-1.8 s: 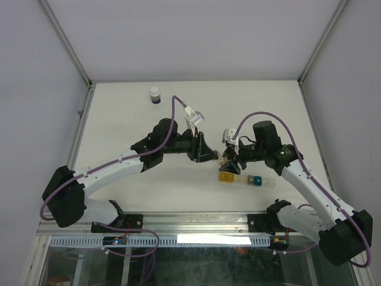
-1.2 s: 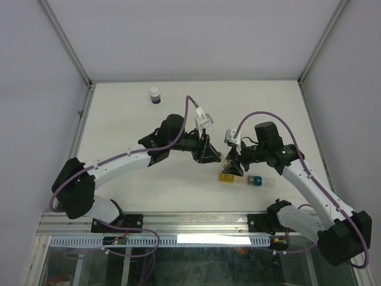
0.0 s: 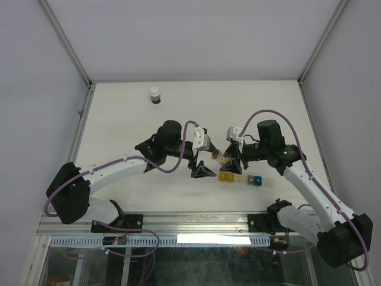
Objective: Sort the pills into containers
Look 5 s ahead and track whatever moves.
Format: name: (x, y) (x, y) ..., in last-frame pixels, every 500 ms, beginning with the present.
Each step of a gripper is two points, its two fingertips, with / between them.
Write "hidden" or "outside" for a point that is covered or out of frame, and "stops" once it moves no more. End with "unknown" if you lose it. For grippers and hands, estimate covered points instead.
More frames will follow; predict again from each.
robot's left gripper: (218, 153)/(217, 175) (205, 150)/(210, 171) (201, 141)/(211, 151) (207, 147)/(219, 155) (213, 150)/(221, 156) (216, 153)/(221, 157) (219, 155)/(223, 161) (221, 154)/(220, 167) (211, 151)/(214, 175) (201, 145)/(210, 163) (209, 143)/(219, 152)

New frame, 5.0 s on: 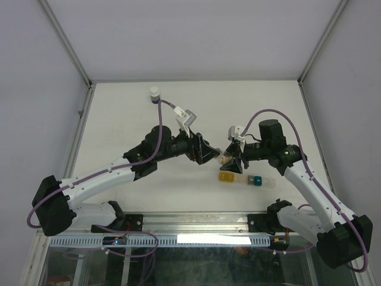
robot's left gripper: (209, 144)/(220, 152) (216, 149)/(223, 155) (219, 154)/(222, 160) (221, 151)/(219, 175) (206, 144)/(213, 166) (209, 141)/(219, 152) (218, 152)/(221, 156) (221, 153)/(220, 171) (212, 142)/(216, 166) (209, 142)/(219, 155) (213, 148)/(221, 156)

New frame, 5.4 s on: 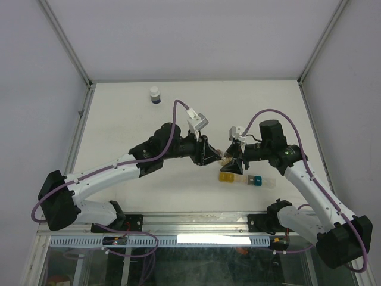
robot's left gripper: (217, 153)/(221, 158) (219, 148)/(221, 163) (203, 150)/(209, 169) (205, 145)/(215, 154) (214, 151)/(222, 157) (218, 155)/(221, 161) (215, 144)/(216, 168) (202, 145)/(211, 158) (213, 147)/(223, 154) (219, 153)/(222, 156) (219, 150)/(220, 170)

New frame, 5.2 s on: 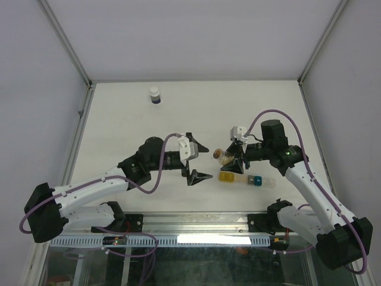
robot's left gripper: (209, 151)/(213, 175) (211, 148)/(224, 158) (215, 151)/(225, 155) (220, 155)/(224, 162) (205, 139)/(214, 159) (209, 150)/(225, 155) (215, 153)/(225, 156) (217, 155)/(223, 159) (208, 144)/(220, 163) (212, 150)/(225, 160) (217, 155)/(222, 160)

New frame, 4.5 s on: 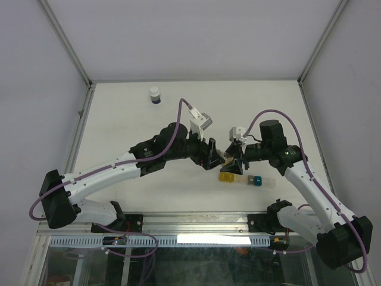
clear pill bottle: (223, 158) (223, 158) (222, 158) (223, 157) (223, 157) (214, 157) (193, 153) (167, 146) stops
robot's left gripper: (213, 151)/(225, 161) (217, 155)/(222, 161) (214, 148)/(219, 167) (207, 145)/(218, 156) (217, 152)/(222, 157) (215, 154)/(219, 158) (174, 147)/(181, 148) (161, 142)/(170, 144) (167, 130)/(186, 137) (209, 170)/(212, 192) (225, 168)/(226, 188)
robot's right gripper: (220, 169)/(220, 157) (220, 169)/(220, 158) (220, 169)/(220, 157) (220, 168)/(220, 157) (220, 168)/(220, 157) (220, 173)/(221, 152) (224, 167)/(227, 147) (224, 161)/(230, 142) (229, 152)/(238, 137) (245, 154)/(253, 147) (247, 157)/(249, 156)

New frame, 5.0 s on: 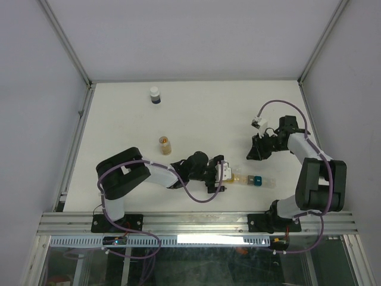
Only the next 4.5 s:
robot's left gripper: (226, 168)/(227, 188) (229, 171)/(229, 184) (228, 173)/(229, 182) (229, 173)/(229, 182) (229, 172)/(229, 181) (229, 172)/(229, 181) (228, 167)/(231, 186) (215, 130)/(225, 149) (163, 82)/(182, 98) (154, 90)/(175, 104)
robot's right gripper: (247, 157)/(249, 156) (244, 159)/(245, 158) (240, 164)/(241, 164) (238, 170)/(238, 169) (237, 177)/(237, 176) (235, 176)/(236, 175) (240, 169)/(241, 167) (254, 141)/(267, 127) (271, 97)/(297, 80) (276, 93)/(304, 82)

